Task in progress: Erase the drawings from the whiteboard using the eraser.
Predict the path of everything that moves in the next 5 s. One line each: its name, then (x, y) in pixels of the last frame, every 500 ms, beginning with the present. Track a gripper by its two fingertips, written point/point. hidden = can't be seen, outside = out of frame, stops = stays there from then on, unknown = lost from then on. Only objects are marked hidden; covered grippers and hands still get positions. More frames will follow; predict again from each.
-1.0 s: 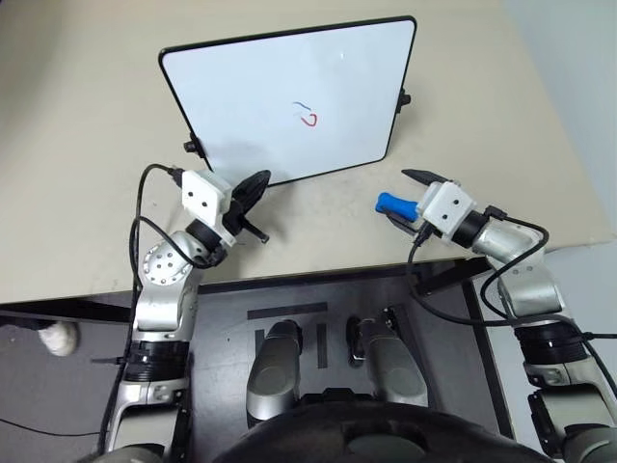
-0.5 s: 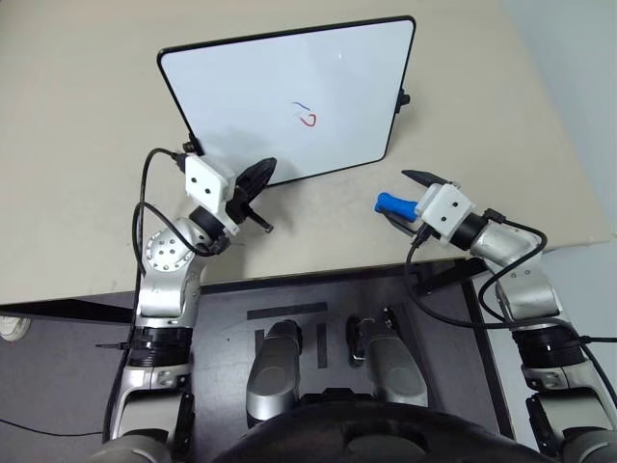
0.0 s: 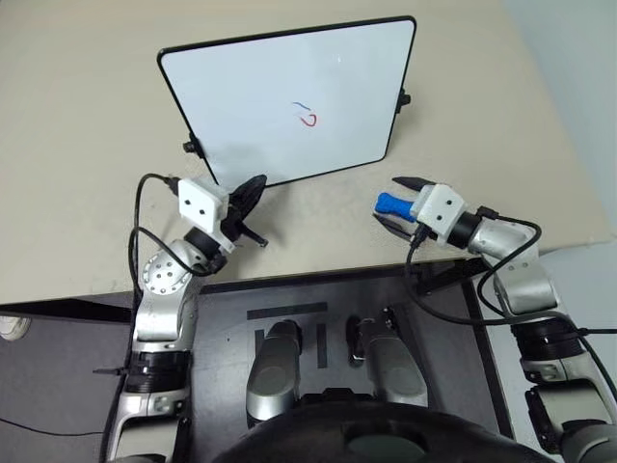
blue bone-shaped eraser: (398, 206) (398, 206) (398, 205) (398, 204) (360, 153) (318, 103) (309, 121) (303, 109) (293, 104) (287, 93) (284, 114)
black-framed whiteboard: (294, 100) (294, 100) (294, 100) (294, 100) (285, 99) (287, 98) (279, 95) (274, 94) (270, 94) stops
right gripper: (391, 178)/(372, 214) (393, 200)/(376, 234) (395, 202)/(383, 222) (396, 204)/(390, 209) (361, 155)/(356, 161) (320, 106)/(317, 113) (312, 122)/(308, 129) (305, 111)/(303, 118) (295, 107)/(293, 114) (289, 96)/(286, 104) (286, 116)/(284, 123)

